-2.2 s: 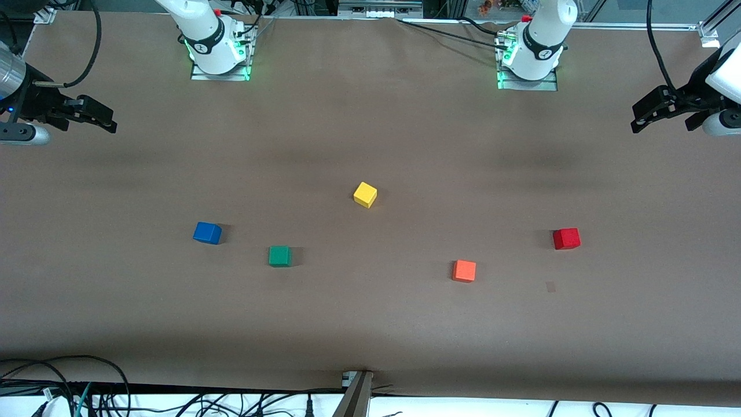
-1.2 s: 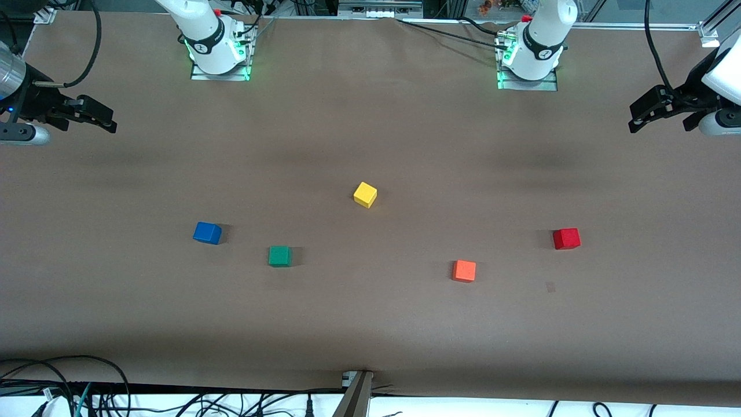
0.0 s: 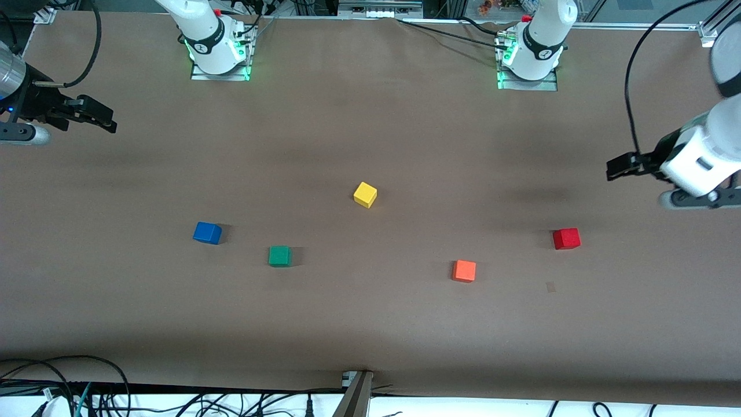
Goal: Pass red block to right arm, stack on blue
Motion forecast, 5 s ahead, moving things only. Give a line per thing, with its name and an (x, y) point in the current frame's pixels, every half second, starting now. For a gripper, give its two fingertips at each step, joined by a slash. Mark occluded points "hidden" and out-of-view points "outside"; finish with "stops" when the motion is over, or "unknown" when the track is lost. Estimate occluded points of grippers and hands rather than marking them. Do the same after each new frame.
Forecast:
red block: (566, 239) (566, 239) (566, 239) (566, 239) (566, 239) (566, 239) (567, 240) (567, 241) (558, 238) (524, 226) (487, 217)
robot's left gripper: (609, 175)/(653, 174) (589, 195)/(629, 194) (560, 221)/(594, 220) (557, 234)/(588, 233) (554, 238)/(585, 236) (556, 237)/(578, 236) (558, 238)/(577, 238) (560, 235)/(579, 240) (556, 230)/(573, 241) (523, 215)/(536, 232) (487, 204)/(494, 225)
robot's right gripper: (69, 127)/(113, 129) (69, 127)/(113, 129) (69, 127)/(113, 129) (69, 127)/(113, 129) (69, 127)/(113, 129) (69, 127)/(113, 129) (69, 127)/(113, 129) (69, 127)/(113, 129) (69, 127)/(113, 129) (69, 127)/(113, 129) (93, 124)/(132, 124)

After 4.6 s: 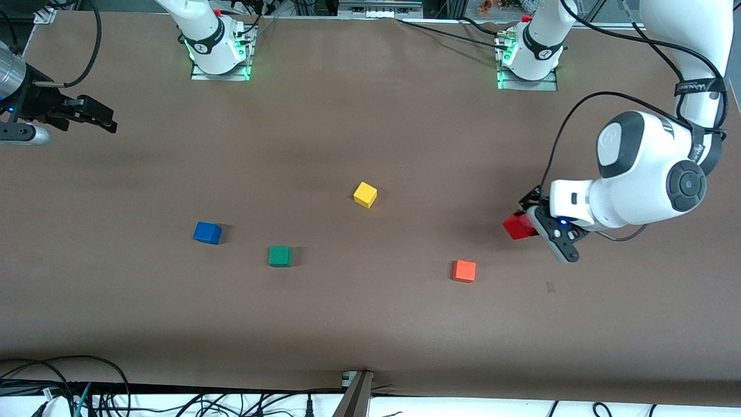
red block: (520, 225) (483, 216) (428, 204) (366, 191) (326, 167) (323, 167) (320, 168) (317, 168) (317, 168) (317, 168) (310, 169)
robot's left gripper: (518, 214)/(531, 231) (485, 203)/(491, 225) (443, 207)/(443, 231) (370, 179)/(366, 205) (332, 156)/(328, 182) (324, 156)/(320, 181) (324, 157)/(321, 182) (324, 157)/(321, 182) (324, 158)/(321, 183) (332, 151)/(325, 194) (370, 157)/(360, 200)
robot's right gripper: (69, 127)/(113, 129) (100, 124)/(138, 123) (177, 137)/(198, 134) (249, 169)/(255, 172) (285, 170)/(287, 172) (297, 167)/(296, 169) (303, 167)/(303, 167) (318, 165)/(320, 165) (324, 166)/(326, 165) (324, 165)/(326, 165) (312, 167)/(320, 164)

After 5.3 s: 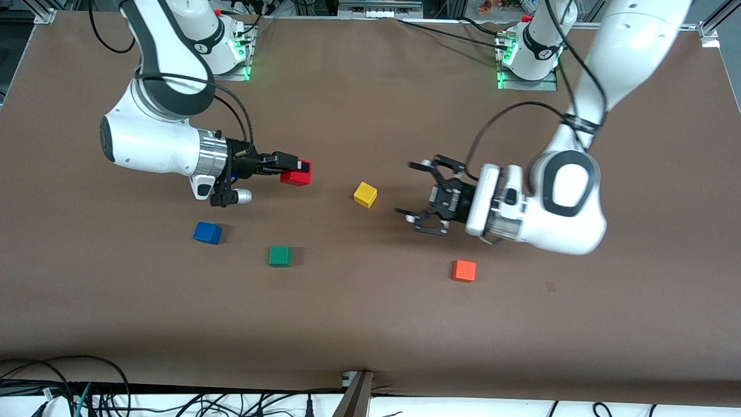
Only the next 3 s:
red block: (296, 173) (239, 193) (200, 211) (198, 224) (199, 229) stops
robot's left gripper: (409, 167)/(397, 209) (505, 185)/(496, 226) (630, 181)/(634, 224) (685, 168)/(712, 208) (699, 159)/outside (685, 157)/(735, 180) (681, 147)/(732, 171)
robot's right gripper: (294, 171)/(306, 169) (233, 191)/(251, 188) (190, 209)/(209, 208) (186, 226)/(205, 225) (190, 229)/(208, 228) (185, 229)/(212, 227) (152, 231)/(187, 230)

